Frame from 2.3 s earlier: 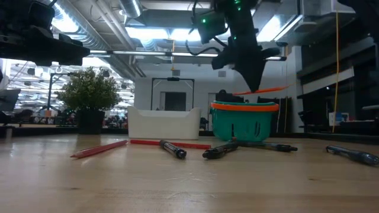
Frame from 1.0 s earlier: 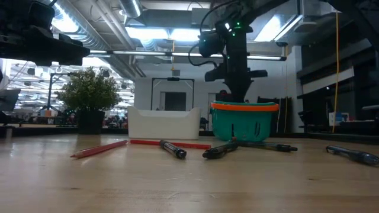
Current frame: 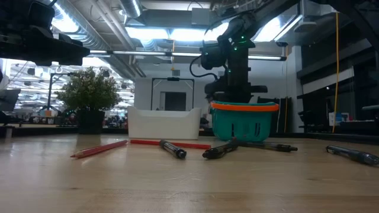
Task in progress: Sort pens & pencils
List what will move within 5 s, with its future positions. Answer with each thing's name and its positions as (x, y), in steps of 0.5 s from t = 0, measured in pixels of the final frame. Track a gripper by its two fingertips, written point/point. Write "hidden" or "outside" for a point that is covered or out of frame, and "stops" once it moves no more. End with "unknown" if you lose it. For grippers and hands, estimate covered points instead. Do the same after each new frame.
robot's right gripper: (235, 119)/(237, 118) (231, 115)/(235, 115) (223, 78)/(228, 79) (204, 74)/(210, 77) (174, 104)/(178, 107) (170, 99)/(174, 103) (188, 122)/(192, 123) (185, 133)/(189, 135) (183, 137)/(187, 137) (176, 135)/(181, 136) (177, 144)/(182, 144)

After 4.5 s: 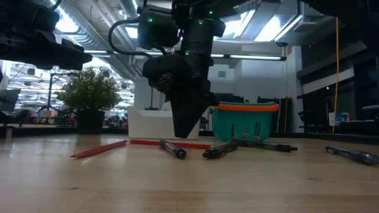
red pencil: (169, 144) (175, 141) (169, 144) (169, 142) (169, 140) (171, 135) (180, 123) (185, 125) (198, 134) (192, 140) (191, 141)
robot's right gripper: (176, 135)/(181, 136) (177, 144)/(182, 144) (175, 146)/(179, 147) (176, 147)/(178, 147) (175, 146)/(176, 146) (180, 130)/(181, 130) (192, 118)/(193, 119) (199, 111)/(200, 111) (201, 94)/(202, 94) (183, 103)/(188, 104) (188, 134)/(196, 135)

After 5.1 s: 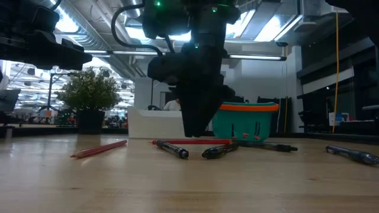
red pencil: (191, 141) (191, 141) (191, 141) (191, 141) (189, 142) (190, 133) (211, 101) (234, 77) (240, 90) (242, 99) hidden
robot's right gripper: (187, 136)/(195, 136) (185, 136)/(193, 136) (185, 137)/(192, 138) (183, 148)/(191, 148) (187, 149)/(189, 149) (189, 143)/(191, 143) (209, 99)/(210, 99) (237, 82)/(238, 82) (240, 89)/(241, 89) (244, 114)/(245, 113) (236, 120)/(238, 120)

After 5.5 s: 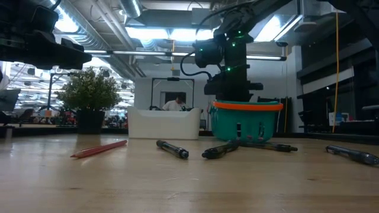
robot's left gripper: (90, 58)/(85, 57) (90, 58)/(85, 57) (90, 58)/(85, 57) (90, 58)/(84, 57) (84, 63)/(78, 61) (61, 63)/(52, 60) (61, 57)/(51, 55) (64, 58)/(55, 55) (68, 63)/(60, 61) (75, 76)/(68, 74) (90, 113)/(82, 115)
robot's right gripper: (235, 119)/(237, 119) (225, 85)/(227, 85) (196, 55)/(199, 57) (143, 63)/(147, 68) (116, 25)/(120, 31) outside outside outside (148, 47)/(152, 50) (192, 63)/(195, 63) (202, 25)/(205, 24)

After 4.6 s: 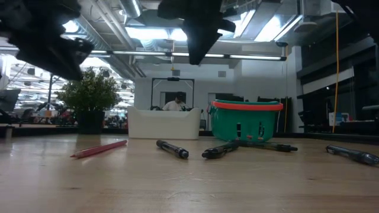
red pencil: (99, 149) (99, 149) (99, 149) (99, 149) (99, 149) (100, 149) (103, 150) (105, 150) (113, 151) (119, 152) (123, 152)
robot's left gripper: (82, 81)/(75, 81) (90, 115)/(82, 117) (99, 128)/(90, 132) (106, 127)/(96, 132) (115, 128)/(105, 133) (118, 143)/(107, 148) (116, 148)/(105, 152) (116, 157)/(105, 160) (108, 160)/(99, 163) (101, 162)/(99, 163) (102, 162)/(102, 162)
robot's right gripper: (194, 63)/(197, 62) (208, 14)/(211, 13) outside outside outside outside outside outside outside stops

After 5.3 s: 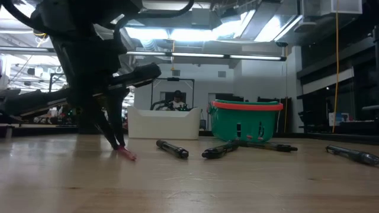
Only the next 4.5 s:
red pencil: (126, 153) (108, 153) (150, 150) (162, 149) (163, 149) (163, 149) (165, 149) (174, 149) (164, 151) (140, 156)
black pen: (173, 149) (173, 149) (175, 149) (175, 149) (175, 149) (175, 149) (176, 148) (184, 147) stops
black pen: (220, 150) (220, 150) (220, 150) (220, 150) (220, 150) (220, 150) (222, 150) (229, 151) stops
robot's left gripper: (103, 160)/(103, 160) (98, 146)/(98, 146) (109, 138)/(108, 138) (122, 135)/(120, 136) (150, 136)/(142, 141) (154, 146)/(146, 150) (145, 152)/(137, 155) (136, 155)/(133, 156) (113, 160)/(111, 161) (87, 159)/(85, 159)

